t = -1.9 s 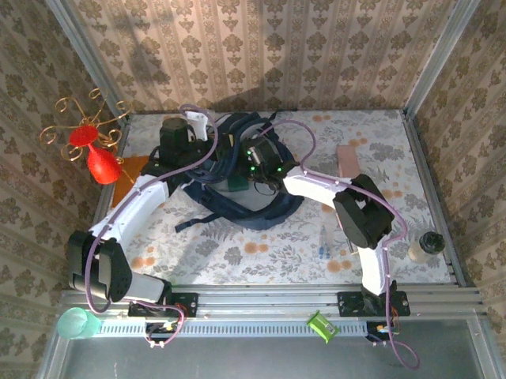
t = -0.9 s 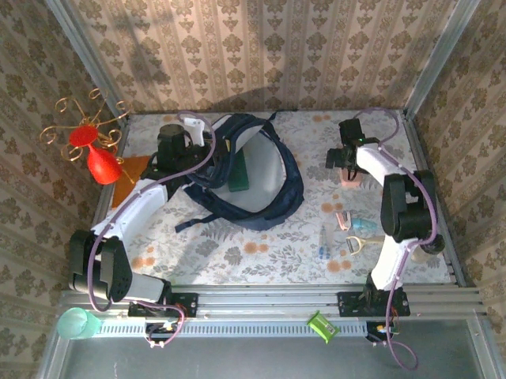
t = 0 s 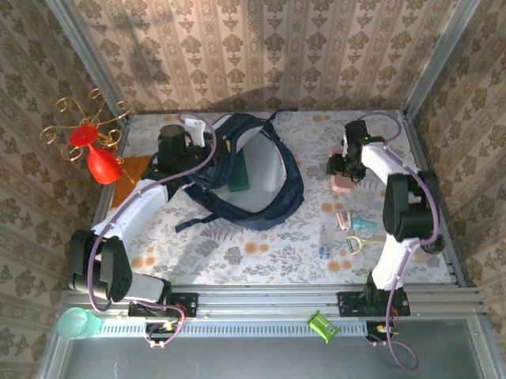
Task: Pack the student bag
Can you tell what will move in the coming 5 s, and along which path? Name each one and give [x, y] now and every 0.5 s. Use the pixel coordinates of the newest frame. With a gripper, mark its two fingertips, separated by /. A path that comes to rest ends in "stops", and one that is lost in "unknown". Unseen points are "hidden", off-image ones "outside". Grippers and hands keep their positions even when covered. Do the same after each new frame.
navy blue backpack: [241, 172] [241, 172] [241, 172] [240, 171] [239, 171] [241, 169] [250, 167] [253, 166] [256, 169] [258, 172] [257, 173]
pink pencil case: [341, 169] [290, 166] [255, 163] [249, 163] hidden hidden hidden hidden hidden hidden hidden
robot's left gripper: [230, 142]/[231, 143] [231, 143]/[232, 143] [233, 144]/[233, 144] [231, 143]/[231, 143] [235, 151]/[236, 151] [211, 175]/[231, 177] [197, 185]/[214, 176] [213, 181]/[219, 178] [221, 182]/[221, 182] [223, 187]/[223, 187] [221, 187]/[221, 187]
robot's right gripper: [335, 165]/[352, 169] [254, 169]/[269, 171] [246, 157]/[262, 160] [242, 156]/[262, 162] [274, 168]/[295, 173] [293, 176]/[311, 183] [308, 161]/[322, 165] [311, 154]/[330, 158] [238, 196]/[252, 196] [225, 202]/[235, 203] [225, 201]/[233, 202]

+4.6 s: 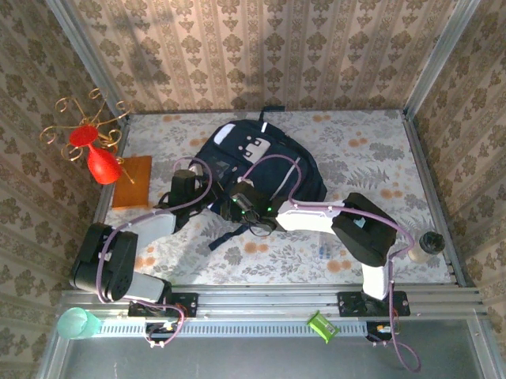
navy blue backpack: [258, 173] [257, 173] [255, 174] [254, 174] [241, 174] [238, 173] [234, 173] [235, 173] [236, 174] [233, 175] [232, 176]
robot's left gripper: [223, 187]/[223, 187] [221, 187]/[221, 187] [220, 191]/[220, 191] [218, 191]/[218, 191] [201, 189]/[201, 189] [196, 185]/[209, 181] [237, 185]/[248, 201] [251, 194]/[254, 202] [248, 193]/[248, 193] [235, 185]/[243, 199] [258, 194]/[262, 213]
robot's right gripper: [225, 201]/[235, 203] [226, 200]/[234, 202] [235, 203]/[238, 203] [247, 206]/[247, 206] [268, 206]/[269, 206] [268, 199]/[269, 199] [264, 193]/[265, 193] [265, 192]/[266, 192] [282, 184]/[283, 184] [279, 183]/[280, 183] [274, 196]/[274, 196]

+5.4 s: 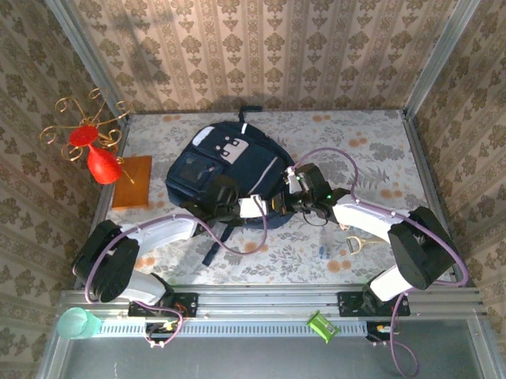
navy blue backpack: [232, 176] [232, 176] [232, 176] [232, 178] [232, 182] [232, 185] [233, 183] [233, 185] stops
robot's left gripper: [259, 203]/[260, 211] [260, 207]/[260, 207] [258, 205]/[258, 206] [247, 193]/[251, 207] [264, 193]/[268, 206] [258, 202]/[258, 202] [237, 185]/[244, 201] [261, 194]/[264, 206] [251, 200]/[251, 201] [243, 201]/[243, 202] [243, 202]/[244, 202]
robot's right gripper: [274, 196]/[274, 196] [273, 201]/[277, 201] [276, 201]/[277, 201] [285, 191]/[285, 191] [273, 196]/[273, 196] [285, 191]/[285, 191] [286, 182]/[287, 182] [270, 193]/[271, 193] [280, 187]/[281, 187] [282, 178]/[283, 178] [286, 173]/[287, 173]

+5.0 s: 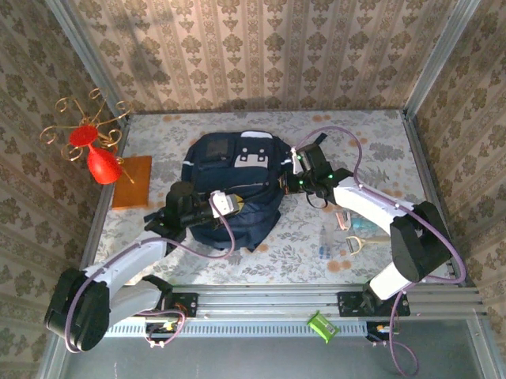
navy blue backpack: [235, 187] [242, 185] [247, 183] [256, 177] [257, 178] [255, 177] [253, 177] [248, 173] stops
robot's left gripper: [243, 202]/[244, 202] [244, 202]/[244, 203] [241, 199]/[241, 200] [224, 179]/[237, 194] [222, 179]/[238, 185] [234, 190]/[249, 191] [227, 195]/[243, 195] [233, 203]/[248, 205] [228, 193]/[248, 194] [224, 189]/[248, 190] [222, 184]/[240, 186]
robot's right gripper: [287, 173]/[287, 173] [295, 172]/[296, 172] [298, 172]/[298, 172] [290, 190]/[293, 190] [285, 179]/[299, 180] [272, 172]/[285, 177] [270, 173]/[270, 173] [262, 168]/[262, 169] [258, 168]/[259, 169] [256, 166]/[256, 166] [255, 165]/[255, 165]

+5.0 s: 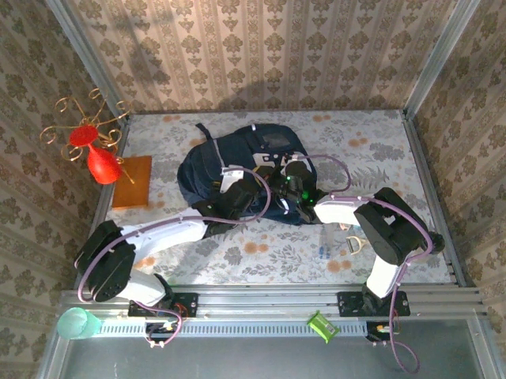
robot's left gripper: [223, 183]/[240, 185] [226, 180]/[231, 181] [223, 184]/[223, 184] [222, 187]/[233, 190] [223, 183]/[247, 190] [226, 179]/[239, 183] [226, 181]/[231, 183] [224, 182]/[226, 183] [217, 188]/[218, 188] [218, 190]/[218, 190] [227, 198]/[227, 198]
robot's right gripper: [255, 165]/[256, 165] [258, 163]/[258, 164] [262, 164]/[262, 165] [265, 165]/[265, 166] [263, 164]/[263, 165] [262, 163]/[263, 164] [261, 164]/[261, 164] [259, 163]/[259, 163] [262, 165]/[262, 165] [265, 166]/[266, 166] [269, 155]/[278, 157]

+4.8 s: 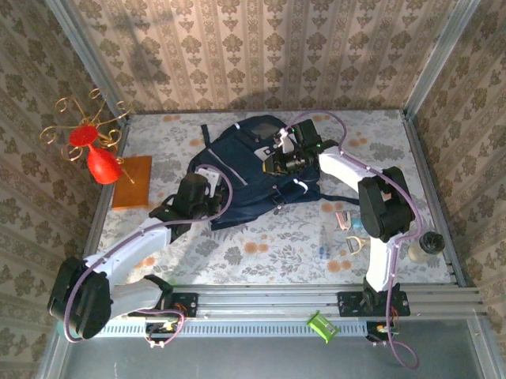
robot's left gripper: [222, 193]/[222, 193] [230, 200]/[230, 200] [231, 201]/[231, 201] [230, 201]/[230, 201] [226, 197]/[226, 197] [220, 197]/[220, 197] [222, 198]/[222, 198] [222, 199]/[222, 199] [222, 201]/[222, 201] [221, 203]/[224, 204] [222, 205]/[223, 206]
robot's right gripper: [265, 162]/[268, 163] [268, 170]/[284, 172] [250, 186]/[265, 191] [259, 188]/[260, 188] [266, 183]/[267, 183] [282, 174]/[283, 175] [251, 178]/[261, 182] [252, 174]/[261, 180] [257, 176]/[257, 177] stops

